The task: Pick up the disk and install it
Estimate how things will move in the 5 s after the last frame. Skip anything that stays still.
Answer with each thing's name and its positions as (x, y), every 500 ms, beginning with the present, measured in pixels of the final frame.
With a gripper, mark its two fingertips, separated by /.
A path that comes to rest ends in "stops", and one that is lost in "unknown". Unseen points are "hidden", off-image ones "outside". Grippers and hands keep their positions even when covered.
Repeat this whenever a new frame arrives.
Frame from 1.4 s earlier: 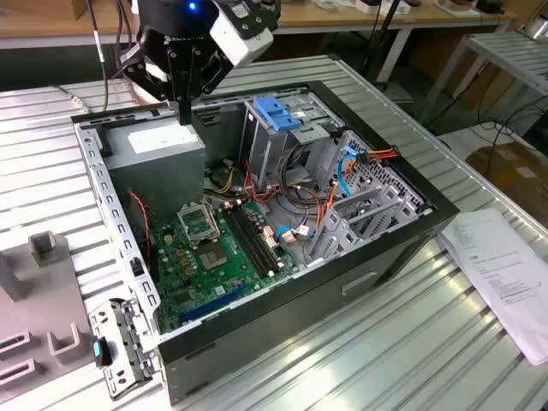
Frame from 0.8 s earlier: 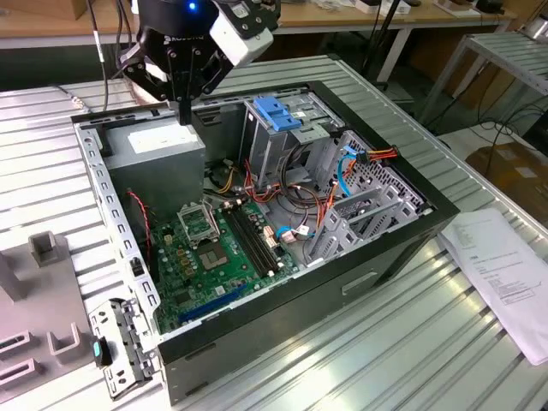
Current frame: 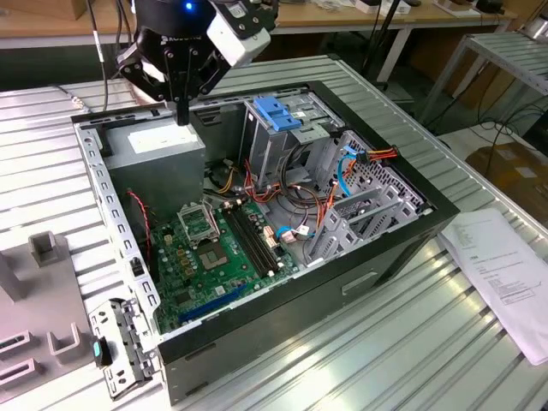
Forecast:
gripper: (183, 124)/(182, 124) (181, 124)/(181, 124) (180, 125)/(179, 125) (178, 125)/(177, 125) (176, 125)/(176, 125) (175, 126)/(174, 126) (173, 126)/(173, 126) (171, 126)/(171, 126) (170, 127)/(169, 127) stops

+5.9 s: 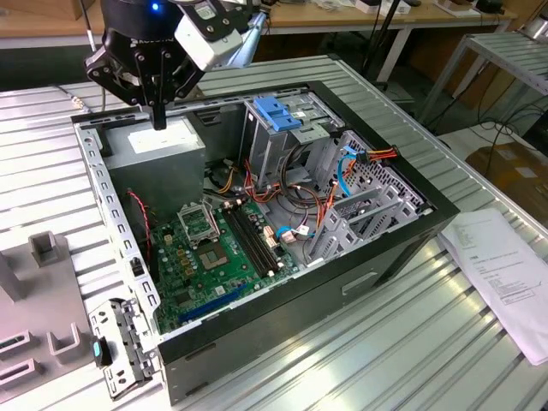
gripper: (161, 129)/(160, 129) (158, 129)/(157, 129) (156, 130)/(155, 130) (152, 131)/(152, 131) (150, 131)/(149, 131) (147, 132)/(147, 132) (145, 132)/(144, 132) (142, 133)/(142, 133) (140, 133)/(139, 134) (138, 134)/(137, 134) (135, 135)/(134, 135)

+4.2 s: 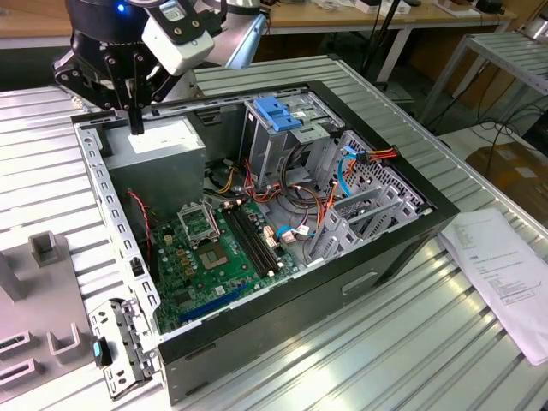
gripper: (139, 134)/(139, 134) (137, 134)/(136, 134) (134, 135)/(133, 135) (131, 135)/(130, 136) (127, 136)/(127, 136) (124, 137)/(124, 137) (121, 138)/(121, 138) (118, 138)/(117, 139) (114, 139)/(114, 139) (111, 140)/(110, 140) (107, 141)/(107, 141)

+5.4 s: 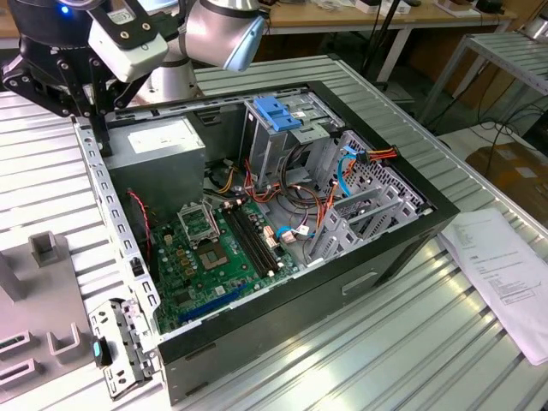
gripper: (105, 141)/(104, 141) (102, 142)/(101, 142) (99, 143)/(98, 143) (95, 143)/(95, 143) (92, 144)/(91, 144) (87, 145)/(87, 145) (84, 146)/(84, 146) (79, 147)/(79, 147) (75, 148)/(75, 148) (72, 149)/(72, 149) (68, 149)/(67, 150)

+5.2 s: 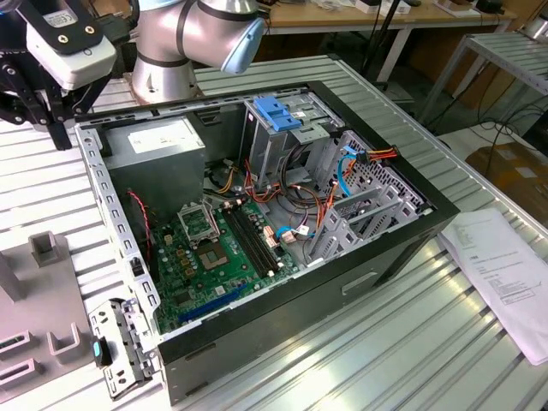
gripper: (67, 150)/(66, 150) (63, 151)/(63, 151) (58, 152)/(57, 152) (50, 154)/(49, 154) (44, 155)/(43, 155) (38, 157)/(38, 157) (34, 158)/(33, 158) (27, 159)/(26, 160) (21, 161)/(20, 161) (15, 162)/(15, 162) (10, 163)/(10, 164)

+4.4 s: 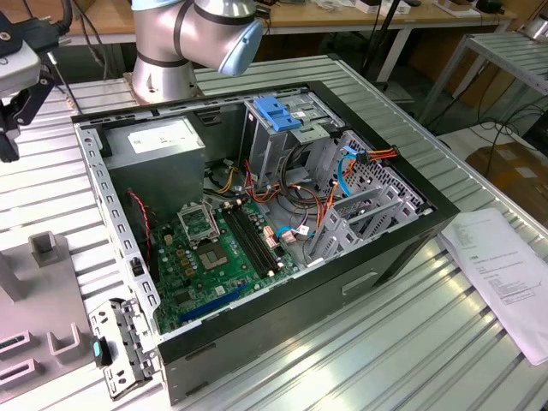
gripper: (17, 162)/(16, 162) (12, 163)/(11, 163) (7, 164)/(6, 164) (2, 166)/(1, 166) outside outside outside outside outside outside outside

